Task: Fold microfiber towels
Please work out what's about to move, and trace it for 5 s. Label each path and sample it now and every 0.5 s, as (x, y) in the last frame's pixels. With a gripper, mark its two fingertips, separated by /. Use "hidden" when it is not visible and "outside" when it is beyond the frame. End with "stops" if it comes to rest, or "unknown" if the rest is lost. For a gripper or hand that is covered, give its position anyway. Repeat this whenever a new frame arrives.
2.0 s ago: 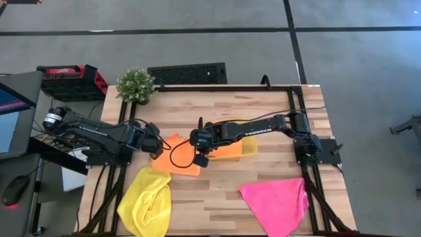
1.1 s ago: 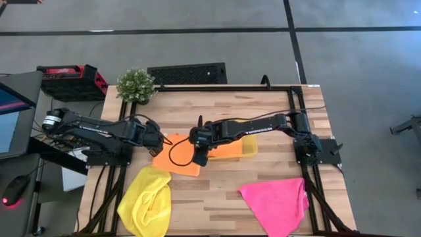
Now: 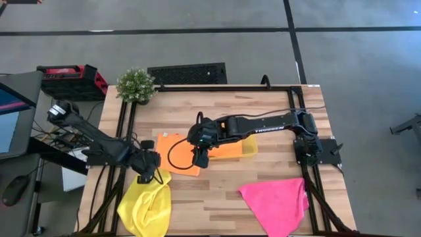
orange microfiber towel: (178, 155) (178, 155) (178, 155) (181, 155) (185, 155) (189, 157) (193, 159) (197, 160) (197, 160) (194, 160) (192, 159)
robot's left gripper: (157, 161)/(156, 168) (156, 161)/(155, 167) (155, 164)/(155, 164) (166, 161)/(166, 161) (181, 163)/(181, 163) (190, 164)/(190, 164) (195, 163)/(195, 163) (197, 161)/(197, 161) (200, 157)/(197, 161) (186, 146)/(184, 151) (166, 140)/(166, 146)
robot's right gripper: (192, 151)/(194, 143) (191, 151)/(193, 143) (191, 151)/(193, 143) (194, 151)/(196, 143) (200, 150)/(202, 142) (208, 151)/(210, 143) (214, 156)/(214, 147) (214, 157)/(215, 149) (214, 157)/(215, 149) (214, 157)/(214, 149) (187, 157)/(187, 149)

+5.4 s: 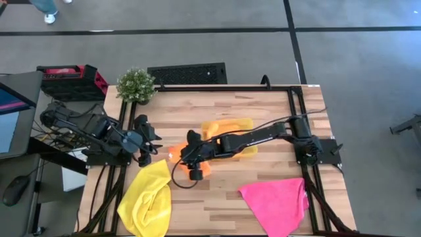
robot's left gripper: (162, 140)/(163, 145) (161, 139)/(162, 145) (161, 139)/(162, 145) (161, 139)/(161, 145) (161, 139)/(161, 145) (160, 139)/(160, 145) (160, 139)/(160, 145) (160, 139)/(160, 145) (159, 139)/(160, 145) (171, 143)/(171, 148) (185, 150)/(183, 155)
robot's right gripper: (181, 164)/(180, 157) (178, 167)/(178, 160) (178, 166)/(178, 159) (182, 156)/(182, 149) (185, 153)/(185, 152) (190, 153)/(191, 153) (197, 155)/(197, 154) (197, 158)/(199, 153) (196, 158)/(201, 149) (198, 154)/(201, 145) (203, 156)/(205, 146)

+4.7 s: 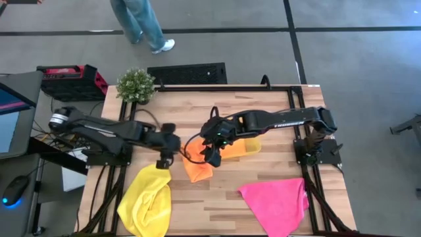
robot's left gripper: (179, 148)/(178, 153) (186, 150)/(184, 155) (188, 147)/(185, 152) (187, 148)/(186, 150) (193, 150)/(193, 150) (198, 153)/(198, 153) (201, 144)/(199, 146) (195, 141)/(193, 145) (186, 134)/(186, 139) (171, 131)/(170, 137) (167, 133)/(167, 139)
robot's right gripper: (201, 154)/(203, 144) (205, 158)/(207, 148) (205, 158)/(207, 148) (206, 158)/(209, 148) (207, 158)/(210, 148) (208, 158)/(210, 148) (209, 158)/(212, 148) (211, 158)/(213, 149) (213, 161)/(214, 152) (206, 176)/(205, 166) (197, 176)/(198, 167)

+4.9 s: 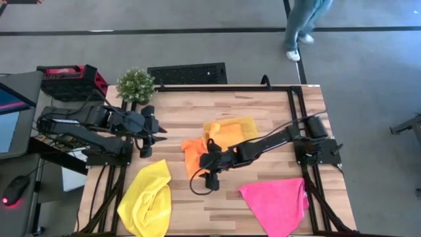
orange microfiber towel: (197, 157) (197, 157) (197, 157) (196, 158) (196, 159) (198, 162) (199, 166) stops
robot's right gripper: (199, 176)/(200, 166) (200, 173)/(202, 163) (200, 171)/(203, 161) (200, 169)/(202, 164) (198, 171)/(198, 171) (208, 175)/(208, 175) (208, 181)/(211, 177) (205, 184)/(209, 177) (211, 179)/(216, 173) (209, 173)/(215, 169) (208, 172)/(214, 168)

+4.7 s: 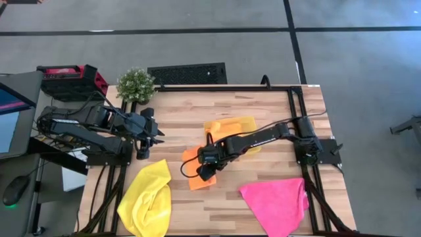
orange microfiber towel: (199, 168) (199, 168) (199, 168) (199, 168) (199, 168) (200, 169) (209, 169) (219, 163) (222, 159) stops
robot's left gripper: (165, 136)/(164, 142) (165, 136)/(164, 142) (165, 136)/(164, 142) (165, 136)/(164, 142) (165, 137)/(164, 142) (165, 137)/(164, 142) (165, 137)/(164, 142) (165, 137)/(164, 142) (165, 137)/(164, 142) (183, 146)/(184, 150) (197, 151)/(198, 155)
robot's right gripper: (208, 172)/(214, 168) (208, 172)/(214, 168) (209, 176)/(214, 172) (207, 176)/(212, 172) (208, 175)/(210, 173) (209, 174)/(209, 174) (221, 168)/(221, 168) (231, 150)/(231, 150) stops

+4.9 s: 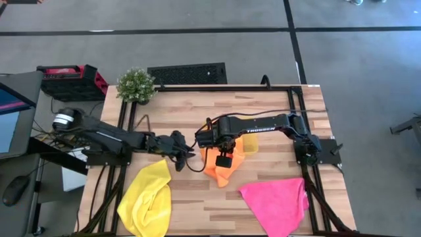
orange microfiber towel: (222, 159) (223, 159) (223, 159) (223, 151) (222, 143) stops
robot's left gripper: (195, 151)/(196, 155) (203, 153)/(204, 157) (207, 164)/(206, 168) (207, 164)/(207, 168) (212, 160)/(211, 165) (211, 161)/(211, 165) (210, 163)/(209, 167) (209, 164)/(208, 168) (191, 148)/(191, 153) (174, 137)/(174, 142) (171, 128)/(172, 133)
robot's right gripper: (228, 149)/(228, 148) (228, 149)/(228, 148) (228, 147)/(228, 147) (225, 139)/(225, 139) (226, 125)/(226, 125) (230, 123)/(230, 122) (229, 122)/(231, 119) (230, 122)/(234, 114) (232, 146)/(227, 136) (226, 150)/(220, 142) (229, 151)/(222, 145)

